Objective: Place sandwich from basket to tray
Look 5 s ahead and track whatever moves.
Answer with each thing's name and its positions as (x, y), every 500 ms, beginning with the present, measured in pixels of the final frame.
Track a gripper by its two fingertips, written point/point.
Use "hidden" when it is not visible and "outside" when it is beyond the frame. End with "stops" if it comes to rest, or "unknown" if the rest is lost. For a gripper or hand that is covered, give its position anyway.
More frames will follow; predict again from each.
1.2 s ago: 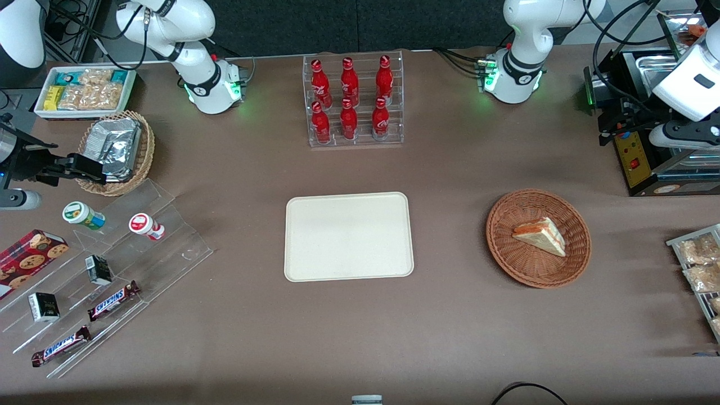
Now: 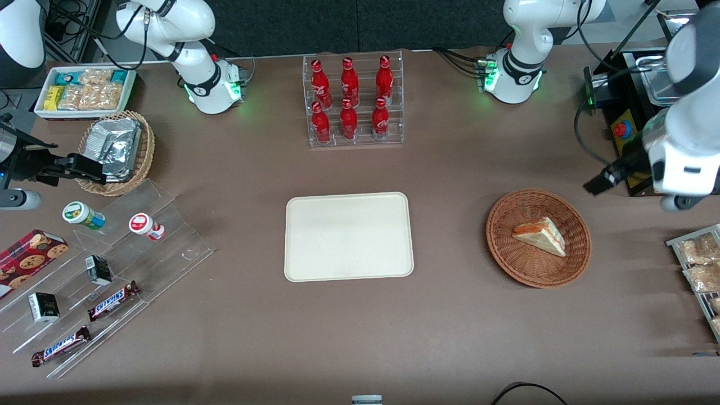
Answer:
triangular sandwich: (542, 235) (542, 235) (542, 235) (542, 236) (542, 238) (543, 239) (534, 238) (507, 232) (452, 233) (388, 235) (359, 240)
gripper: (588, 186)/(620, 162) (562, 226)/(577, 196) (547, 234)/(557, 205) (541, 240)/(549, 212) (535, 244)/(543, 217) (534, 243)/(540, 222) (540, 240)/(542, 233) (512, 229)/(515, 224) (426, 215)/(430, 211) (378, 220)/(384, 217) (355, 225)/(361, 224)

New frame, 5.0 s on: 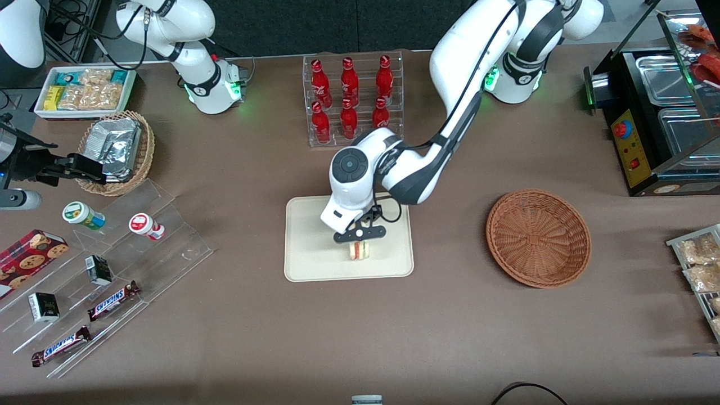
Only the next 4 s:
gripper: (355, 225)/(361, 224) (351, 232)/(357, 231) (344, 232)/(361, 231) (343, 230)/(375, 226) (414, 226)/(448, 223) (502, 207)/(537, 209) (557, 189)/(597, 192) (580, 158)/(624, 159) (587, 152)/(633, 153)

